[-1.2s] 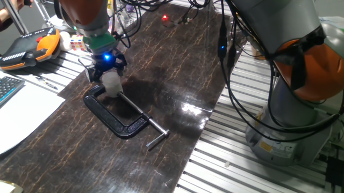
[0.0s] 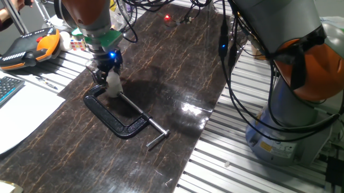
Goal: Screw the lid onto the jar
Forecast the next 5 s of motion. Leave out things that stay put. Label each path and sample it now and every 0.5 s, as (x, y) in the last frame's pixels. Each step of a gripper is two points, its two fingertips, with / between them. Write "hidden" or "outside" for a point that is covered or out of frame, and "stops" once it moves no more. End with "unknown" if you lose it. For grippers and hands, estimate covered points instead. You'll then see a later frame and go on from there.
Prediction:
black robot gripper: (106, 86)/(116, 75) (108, 87)/(114, 75) (108, 87)/(114, 75) (107, 86)/(116, 75) (105, 85)/(118, 75) (103, 84)/(119, 76) (102, 83)/(120, 77) (102, 81)/(120, 78) (102, 80)/(120, 79) stops

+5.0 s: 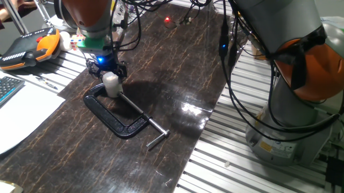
black robot gripper: (102, 78)/(120, 81) (103, 77)/(120, 83) (104, 76)/(119, 84) (105, 75)/(118, 85) (106, 75)/(117, 86) (106, 74)/(118, 85) (107, 72)/(119, 80) (109, 69)/(119, 73) (111, 66)/(120, 69) (115, 65)/(122, 66) (119, 65)/(124, 64)

